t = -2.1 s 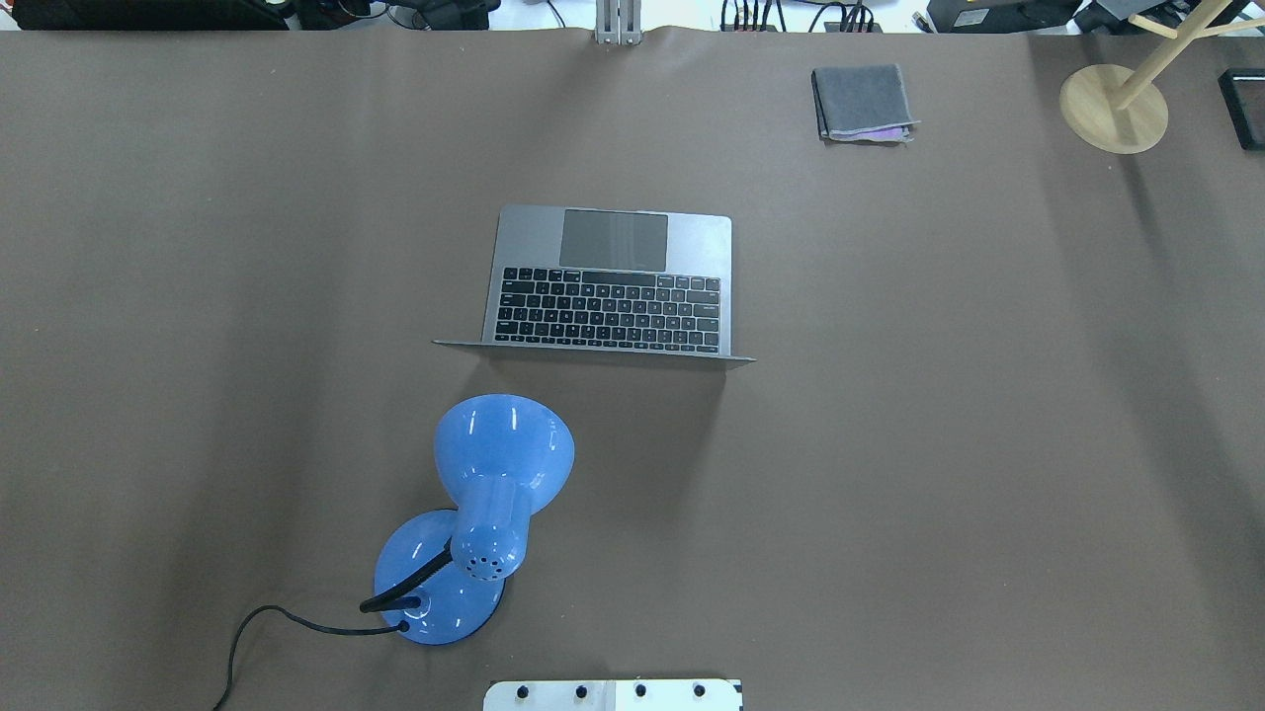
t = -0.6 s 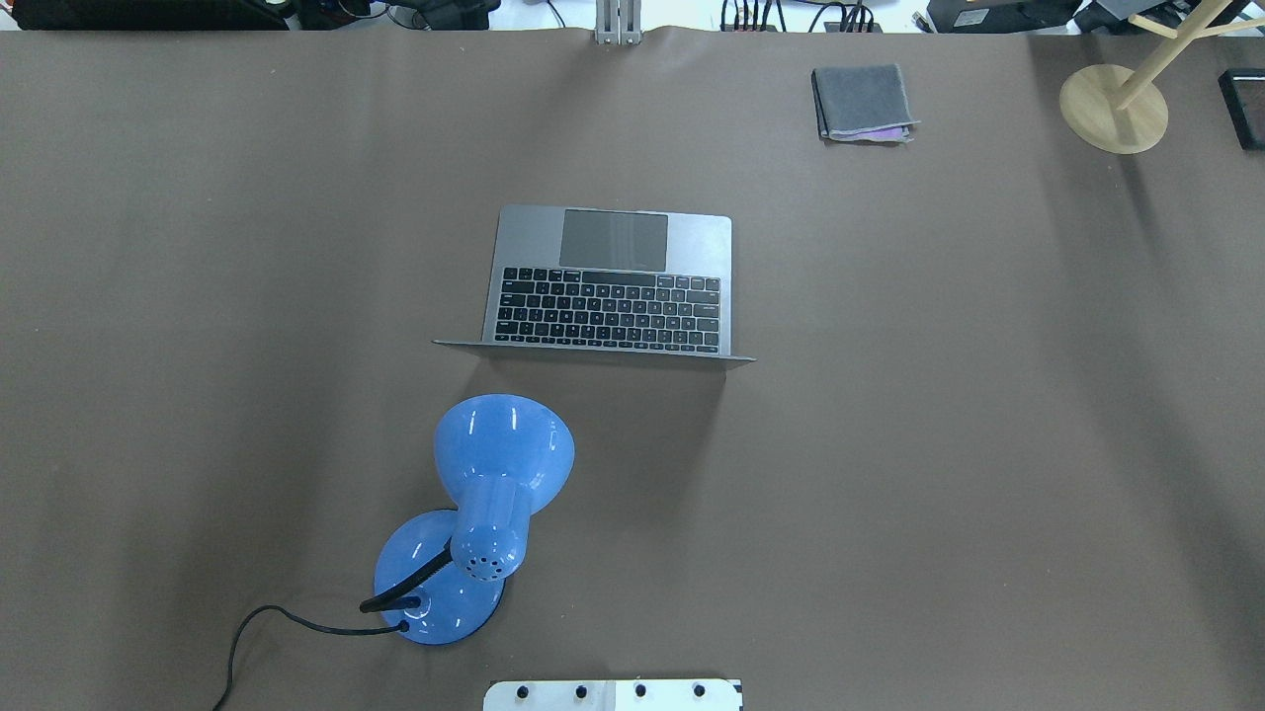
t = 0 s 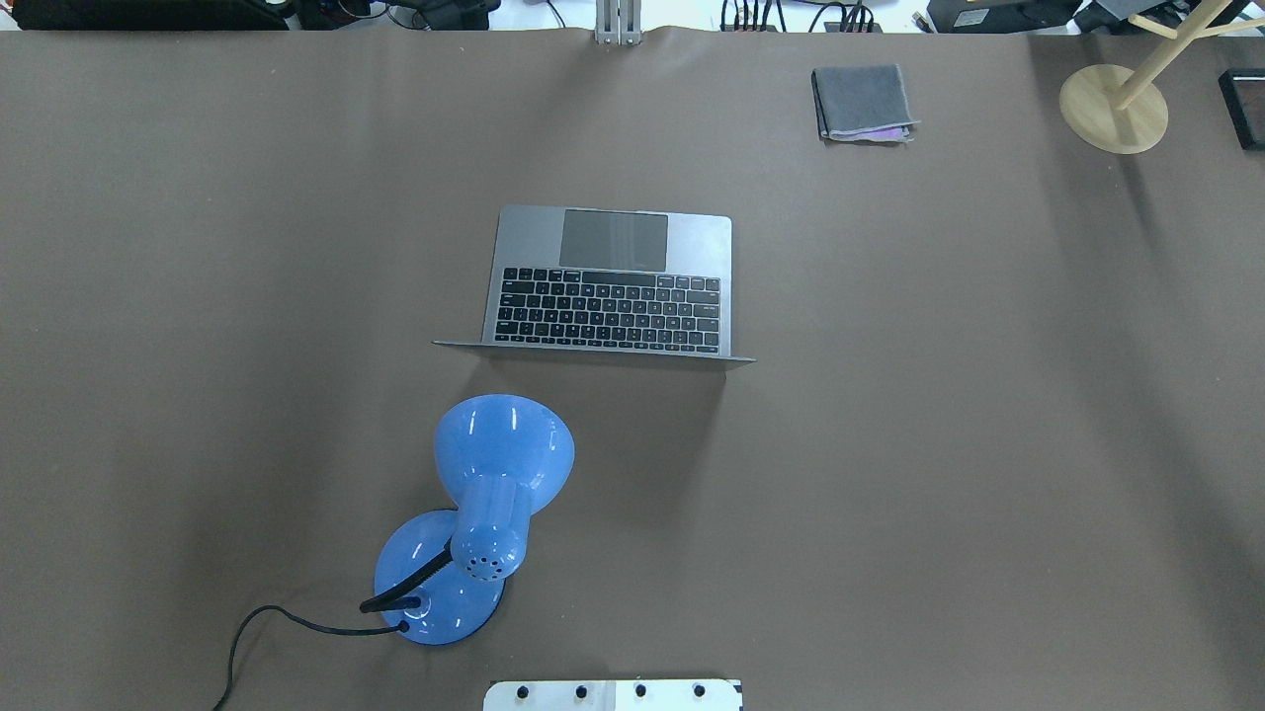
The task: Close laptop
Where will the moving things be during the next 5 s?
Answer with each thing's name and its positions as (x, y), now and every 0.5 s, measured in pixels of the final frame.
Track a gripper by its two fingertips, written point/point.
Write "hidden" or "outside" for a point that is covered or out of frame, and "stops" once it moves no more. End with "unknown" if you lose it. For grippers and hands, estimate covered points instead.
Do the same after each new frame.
robot's left gripper: outside outside outside (4, 228)/(4, 228) (131, 304)/(131, 304) (252, 338)/(252, 338) (366, 361)/(366, 361) (423, 399)/(423, 399) (461, 411)/(461, 411) (470, 409)/(470, 409) (470, 398)/(470, 398)
robot's right gripper: outside outside (1252, 293)/outside (1136, 309)/(1136, 309) (1018, 357)/(1018, 357) (872, 433)/(872, 433) (799, 470)/(799, 470) (760, 473)/(760, 473) (734, 444)/(734, 444) (741, 412)/(741, 412) (722, 399)/(722, 399)

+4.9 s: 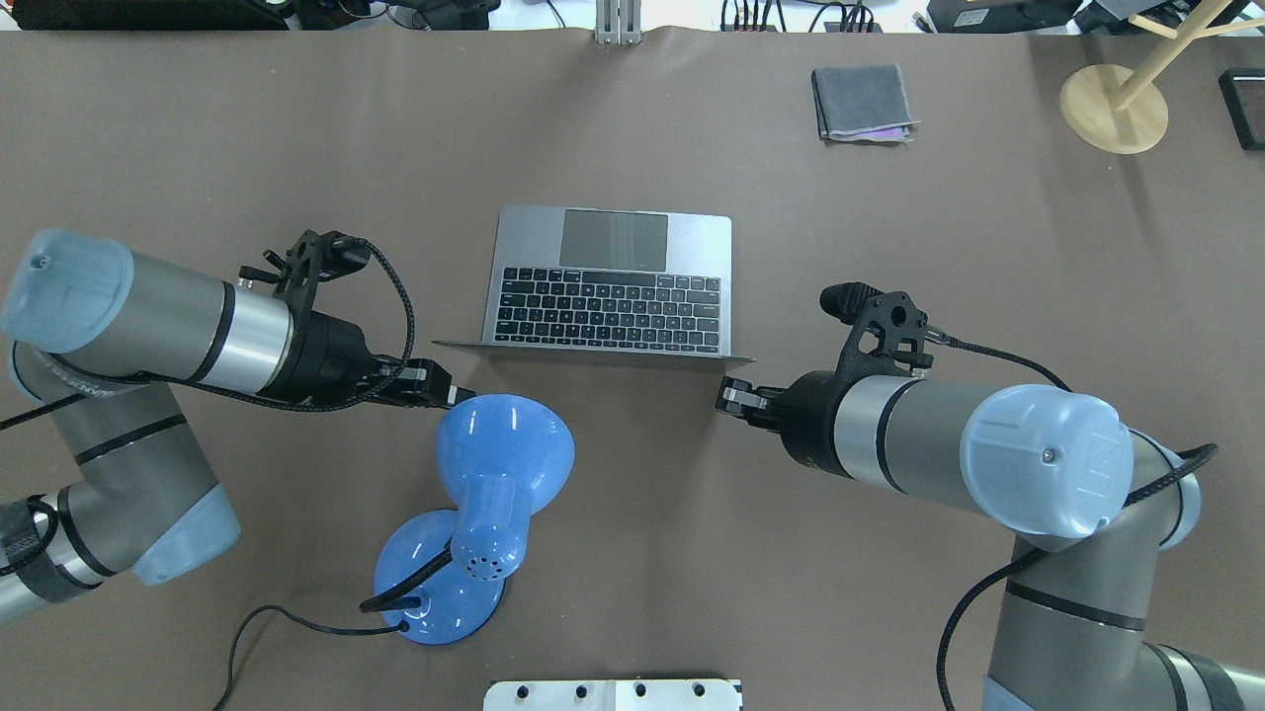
robot's left gripper: (471, 402)/(471, 402) (464, 358)/(464, 358) (471, 320)/(471, 320) (473, 291)/(473, 291) (479, 268)/(479, 268) (493, 241)/(493, 241) (501, 224)/(501, 224) (500, 214)/(500, 214) (496, 219)/(496, 219) (502, 231)/(502, 231) (500, 207)/(501, 207)
robot's right gripper: (723, 402)/(723, 402) (717, 373)/(717, 373) (721, 341)/(721, 341) (725, 297)/(725, 297) (720, 250)/(720, 250) (716, 227)/(716, 227) (713, 225)/(713, 225) (704, 224)/(704, 224) (702, 226)/(702, 226) (697, 228)/(697, 228) (736, 196)/(737, 196)

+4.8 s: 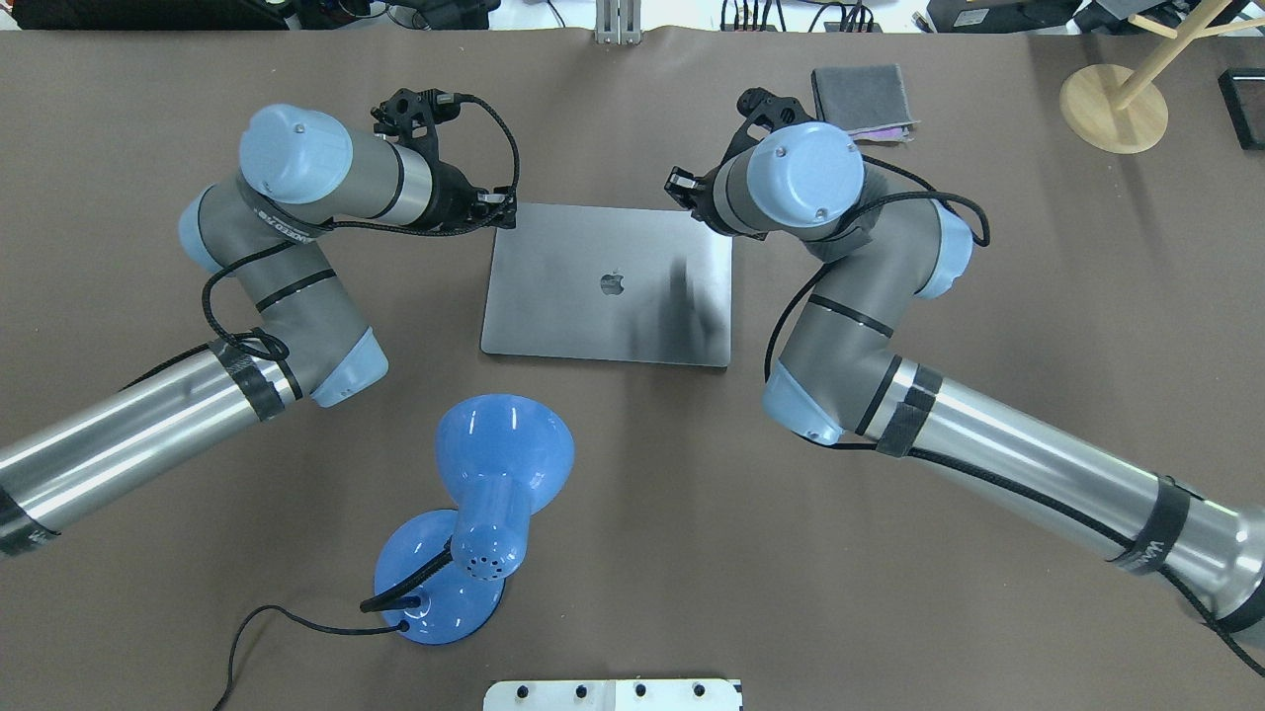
robot's left gripper: (509, 222)/(509, 222) (442, 187)/(462, 183) (172, 149)/(242, 158) outside outside outside outside outside outside stops
robot's right gripper: (700, 213)/(700, 213) (803, 170)/(832, 182) (1024, 163)/(1103, 171) outside outside outside outside outside outside stops

